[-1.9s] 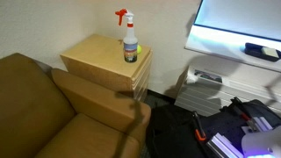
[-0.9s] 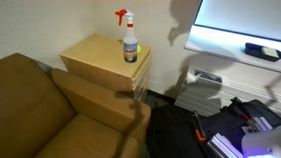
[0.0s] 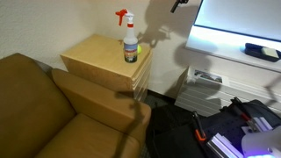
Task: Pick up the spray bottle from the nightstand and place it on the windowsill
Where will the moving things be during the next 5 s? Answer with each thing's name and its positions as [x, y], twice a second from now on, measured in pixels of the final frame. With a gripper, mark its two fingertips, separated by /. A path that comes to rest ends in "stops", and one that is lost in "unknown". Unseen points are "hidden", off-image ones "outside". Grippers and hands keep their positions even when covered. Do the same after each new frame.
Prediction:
gripper: [172, 11]/outside [197, 12]/[179, 2] outside [206, 13]/[187, 3] [162, 31]/[144, 23] [157, 26]/[140, 18] [141, 21]/[130, 11] [125, 7]/outside [133, 6]/outside outside [143, 13]/[136, 2]

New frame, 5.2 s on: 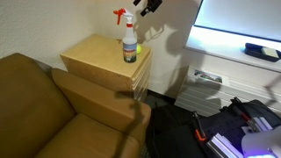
spray bottle with red trigger: [129, 39] [129, 39] [129, 39] [129, 38] [128, 34] [126, 24] [150, 3] [195, 0] [232, 3] [240, 10] [234, 17]
gripper: [142, 15]/[135, 5] [139, 20]/[133, 10] [131, 28]/[125, 16] [129, 26]/[126, 19] [129, 22]/[127, 19] [125, 5]/[124, 3] outside outside outside outside [239, 0]/outside

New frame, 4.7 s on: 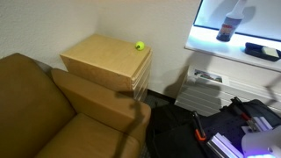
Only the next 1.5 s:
spray bottle with red trigger: [236, 14] [232, 19] [231, 24] [230, 25]
gripper: outside [238, 3]/[240, 2] [237, 9]/[240, 9] [234, 2]/[239, 0]

